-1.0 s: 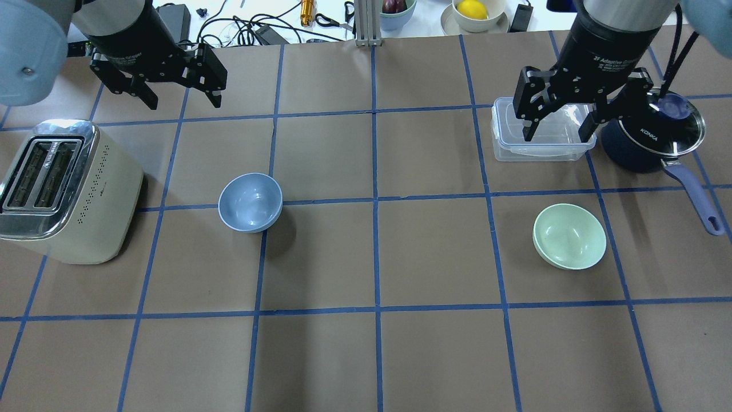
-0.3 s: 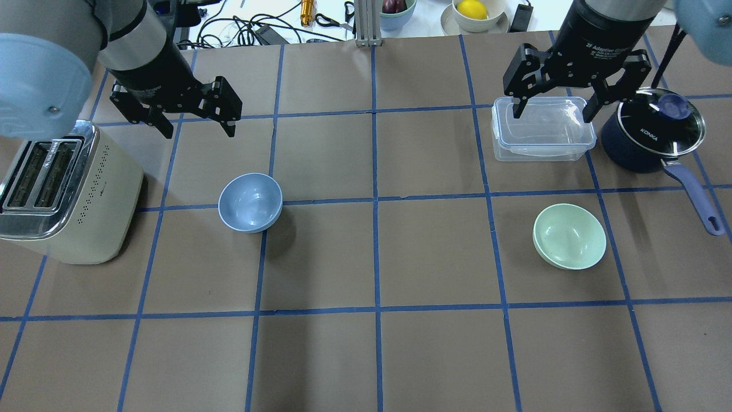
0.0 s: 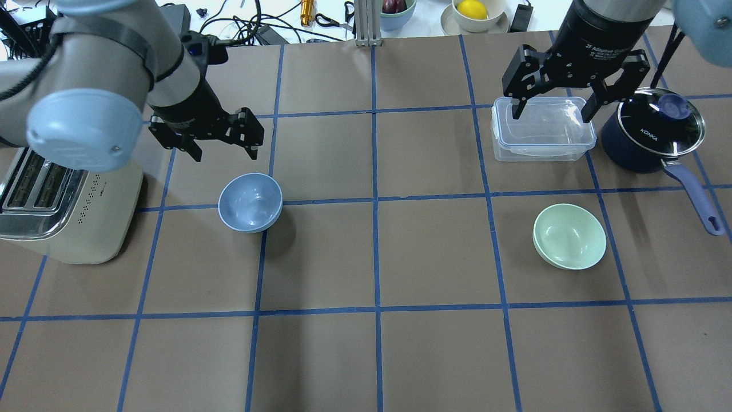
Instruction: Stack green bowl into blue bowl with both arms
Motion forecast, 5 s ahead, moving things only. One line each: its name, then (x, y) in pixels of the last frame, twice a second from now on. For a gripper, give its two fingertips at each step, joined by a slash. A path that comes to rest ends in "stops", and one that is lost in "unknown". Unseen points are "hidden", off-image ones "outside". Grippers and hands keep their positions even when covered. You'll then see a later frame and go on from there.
blue bowl: (250, 203) (250, 203) (250, 203) (264, 199) (312, 200) (350, 202) (364, 200) (377, 199) stops
green bowl: (570, 236) (570, 236) (570, 236) (570, 236) (570, 236) (570, 236) (570, 236) (569, 236) (562, 236) (549, 209) (480, 178)
robot's left gripper: (201, 157)/(252, 155) (247, 205)/(289, 204) (260, 217)/(295, 216) (284, 206)/(289, 206) (341, 200)/(344, 200) (390, 197)/(393, 197) (367, 161)/(391, 161) (254, 122)/(304, 120) (192, 109)/(248, 113) (158, 108)/(217, 113) (144, 110)/(203, 113)
robot's right gripper: (517, 114)/(581, 118) (516, 114)/(579, 117) (515, 112)/(578, 113) (514, 119)/(576, 120) (531, 131)/(590, 127) (565, 169)/(616, 165) (579, 215)/(624, 212) (576, 229)/(612, 226) (590, 231)/(593, 230) (581, 208)/(583, 208) (516, 177)/(518, 177)

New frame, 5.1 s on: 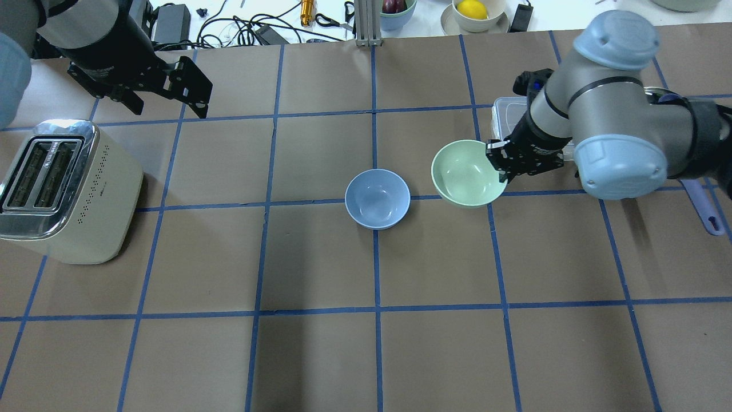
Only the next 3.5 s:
green bowl: (469, 173) (424, 178) (380, 184) (377, 193) stops
robot's right gripper: (503, 177)/(505, 177) (428, 185)/(430, 185) (411, 185)/(413, 186) (398, 176)/(429, 184) (424, 150)/(472, 155) (483, 127)/(541, 125) (501, 106)/(562, 104) (498, 105)/(561, 105)

